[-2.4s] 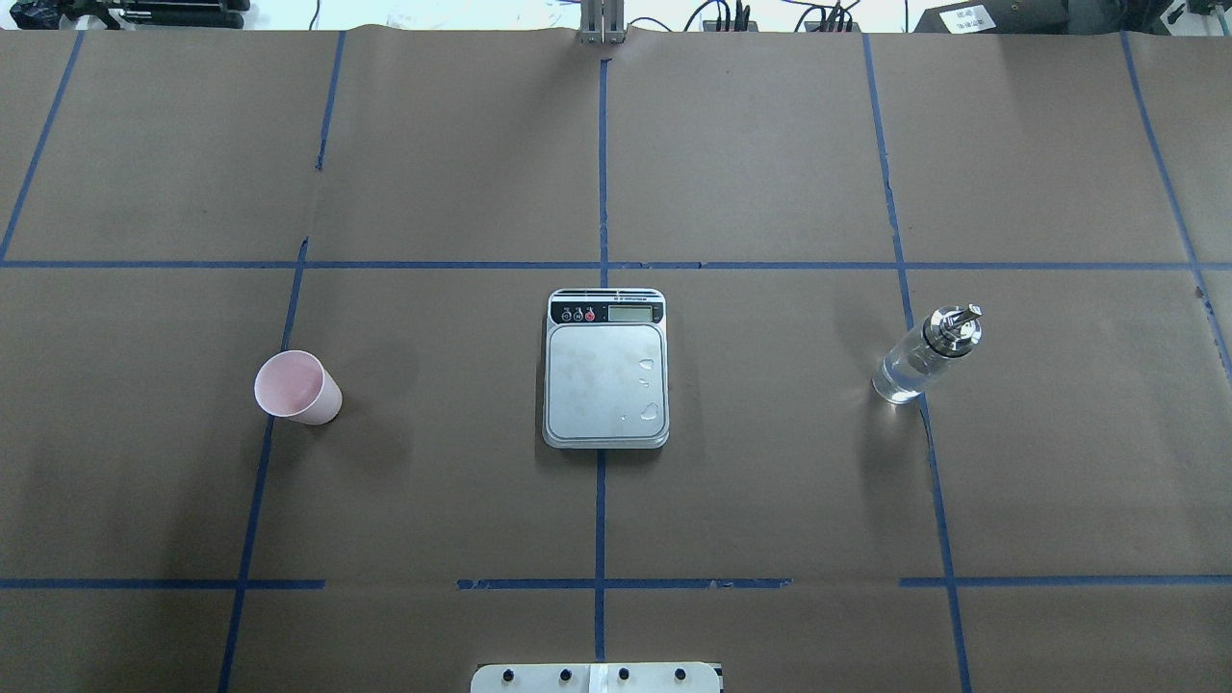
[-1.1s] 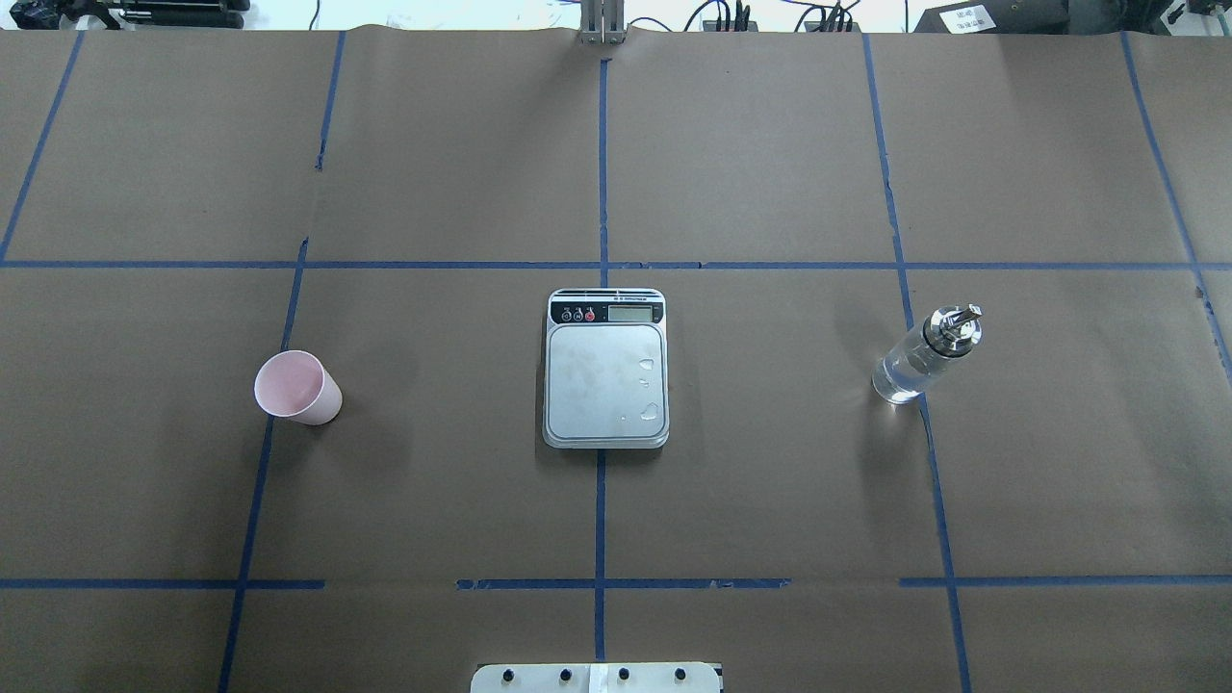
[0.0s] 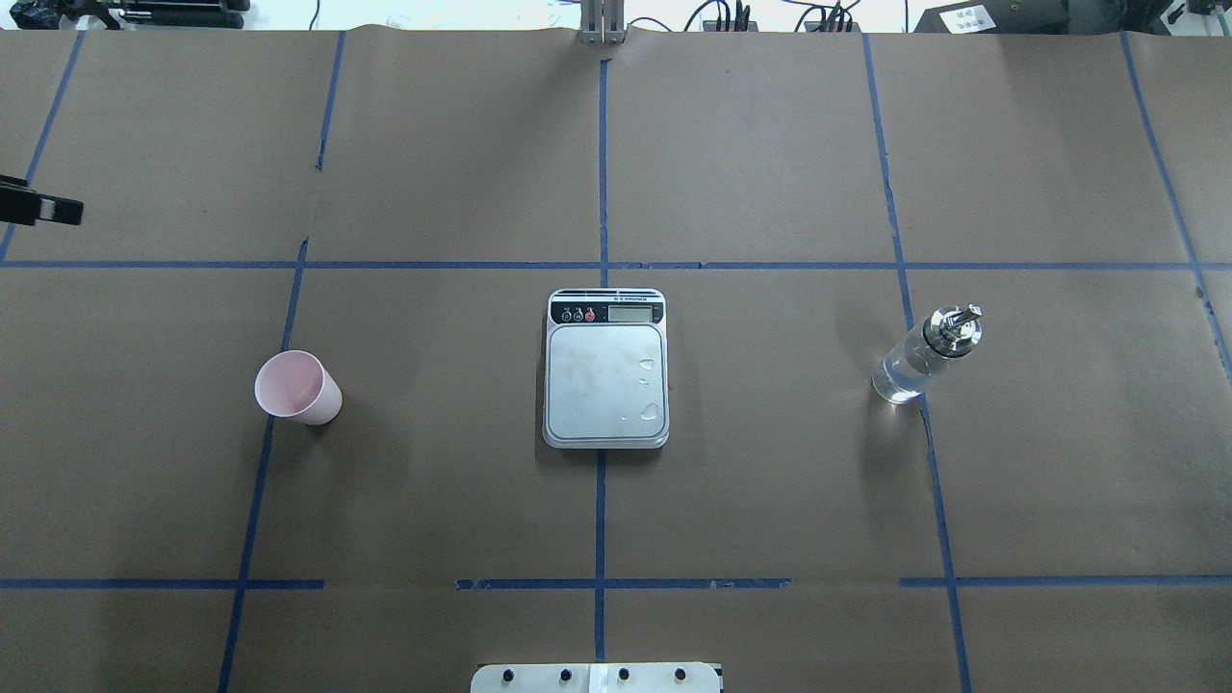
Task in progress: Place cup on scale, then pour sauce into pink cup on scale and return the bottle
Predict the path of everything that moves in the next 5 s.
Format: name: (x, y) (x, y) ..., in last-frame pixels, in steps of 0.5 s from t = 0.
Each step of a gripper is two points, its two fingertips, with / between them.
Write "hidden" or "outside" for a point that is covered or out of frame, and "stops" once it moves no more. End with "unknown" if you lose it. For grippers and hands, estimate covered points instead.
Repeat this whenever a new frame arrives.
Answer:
pink cup: (298, 389) (298, 389) (298, 389) (297, 392) (312, 399) (426, 381) (548, 357) (597, 347) (605, 344) stops
robot's left gripper: (36, 196)/(89, 217) (174, 309)/(245, 308) (217, 374)/(274, 373) (234, 403)/(284, 404) (273, 406)/(275, 406) (389, 374)/(391, 374) (525, 355)/(527, 355) (562, 347)/(564, 347) (580, 344)/(586, 344) (536, 321)/(601, 330) (282, 201)/(368, 237)

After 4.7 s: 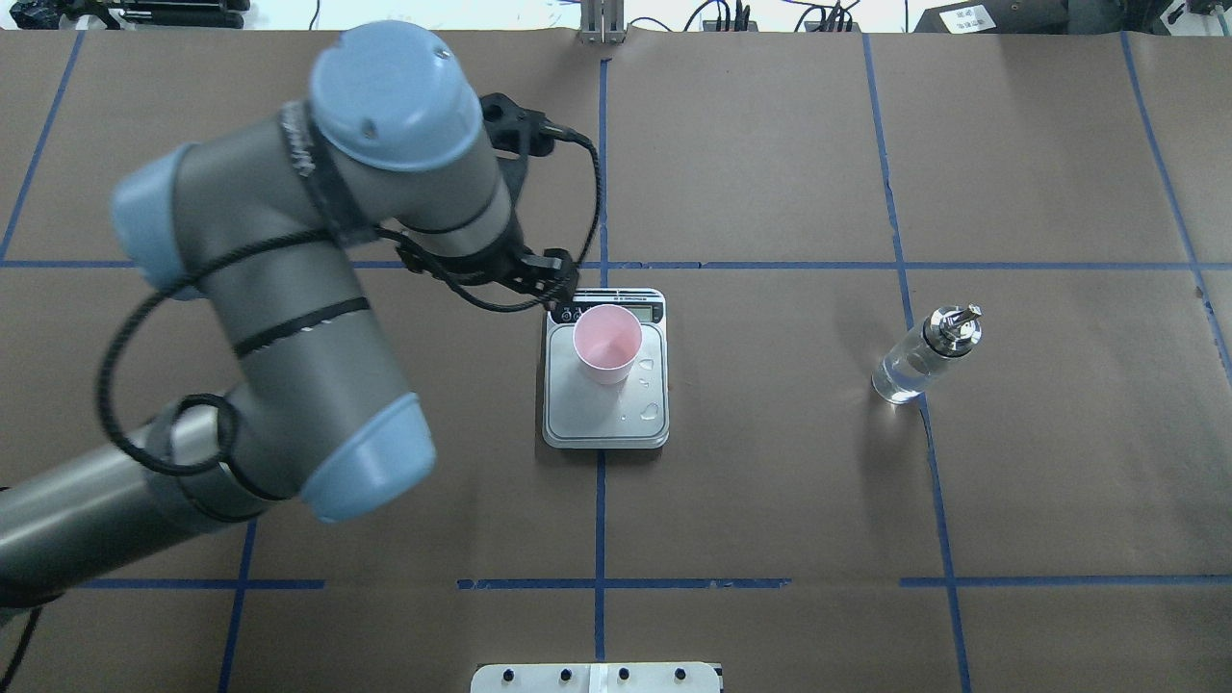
robot's left gripper: (463, 282)/(545, 300) (99, 131)/(185, 177) outside outside outside outside stops
robot's right gripper: outside (1217, 206)/outside (1082, 243)/(1146, 245) (954, 316)/(1029, 321) (904, 392)/(983, 391) (887, 394)/(960, 389) (878, 380)/(950, 376) (878, 366)/(951, 362) (881, 358)/(954, 355) (890, 350)/(942, 348) (892, 342)/(943, 341)

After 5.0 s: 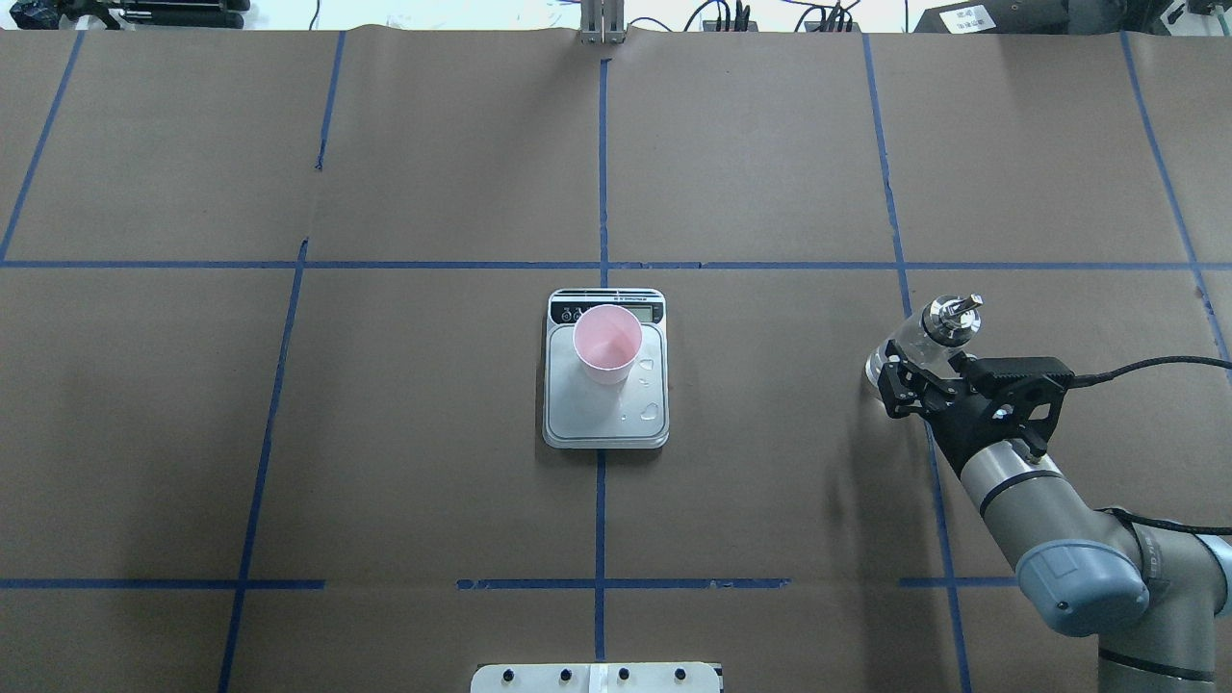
clear glass bottle with metal spout: (920, 345) (915, 335) (911, 325) (874, 313) (822, 295) (801, 271) (788, 251) (788, 250) (776, 259) stops
robot's right gripper: (892, 342)/(943, 341) (901, 329)/(955, 325) (883, 322)/(938, 311) (850, 311)/(906, 294) (797, 296)/(853, 274) (766, 275)/(820, 251) (772, 261)/(814, 228) (782, 261)/(808, 225) (767, 272)/(783, 239) (764, 270)/(771, 239) (764, 267)/(768, 237)

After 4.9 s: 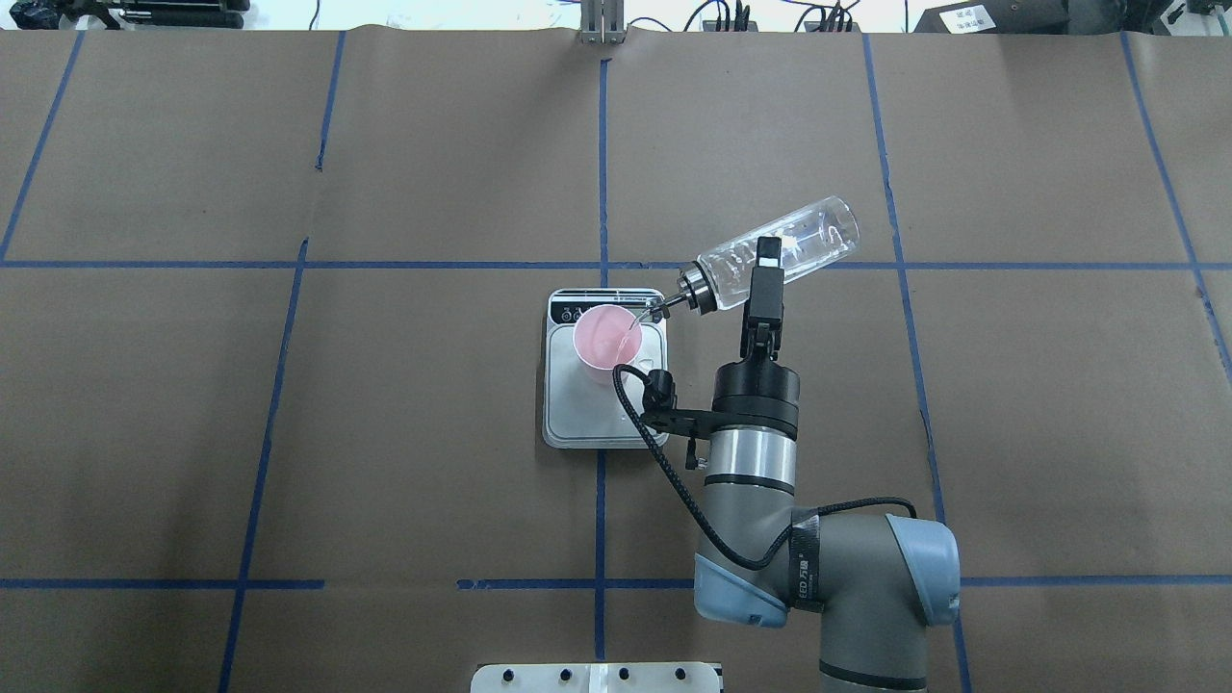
clear glass bottle with metal spout: (768, 256) (767, 256) (767, 256) (766, 256) (763, 253) (761, 251) (752, 252) (743, 255) (760, 248) (838, 262) (867, 281)
robot's right gripper: (764, 268)/(769, 237) (765, 268)/(768, 238) (765, 267)/(768, 237) (764, 267)/(768, 237) (763, 266)/(767, 236) (755, 263)/(767, 229) (728, 270)/(760, 234) (704, 269)/(758, 239) (731, 253)/(794, 229) (808, 269)/(870, 251) (844, 289)/(903, 283)

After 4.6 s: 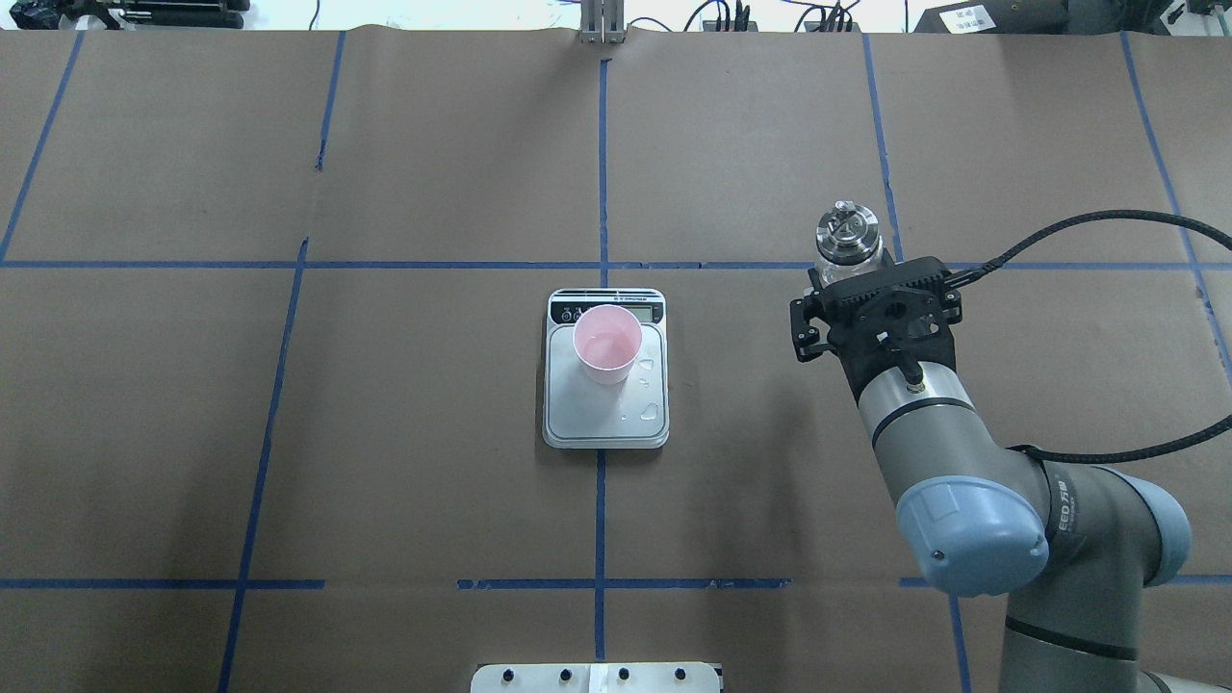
clear glass bottle with metal spout: (849, 264) (871, 283) (892, 303) (911, 320) (914, 323) (912, 331) stops
robot's right gripper: (817, 272)/(878, 255) (849, 294)/(907, 289) (874, 313)/(928, 312) (881, 321)/(934, 321) (885, 324)/(937, 324) (885, 326)/(938, 325) (876, 331)/(951, 331) (866, 345)/(941, 344) (863, 383)/(938, 377) (911, 402)/(989, 389) (985, 357)/(1064, 331)

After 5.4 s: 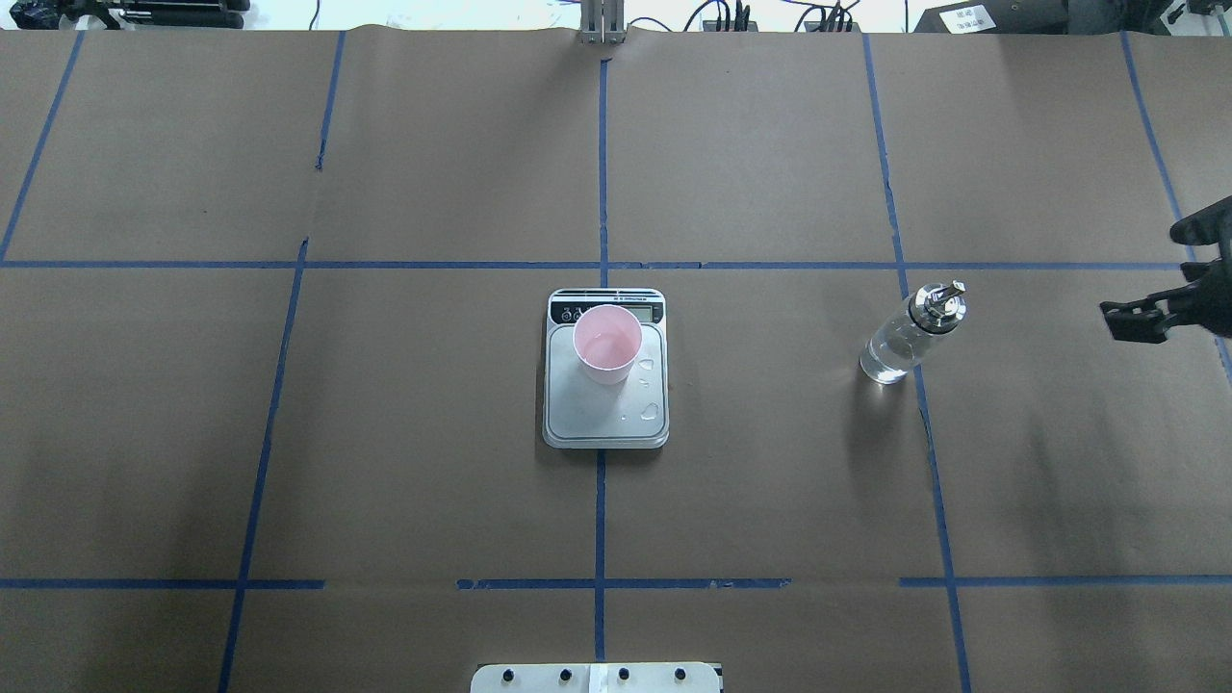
robot's right gripper: (1107, 307)/(1183, 271) outside outside outside outside outside outside stops

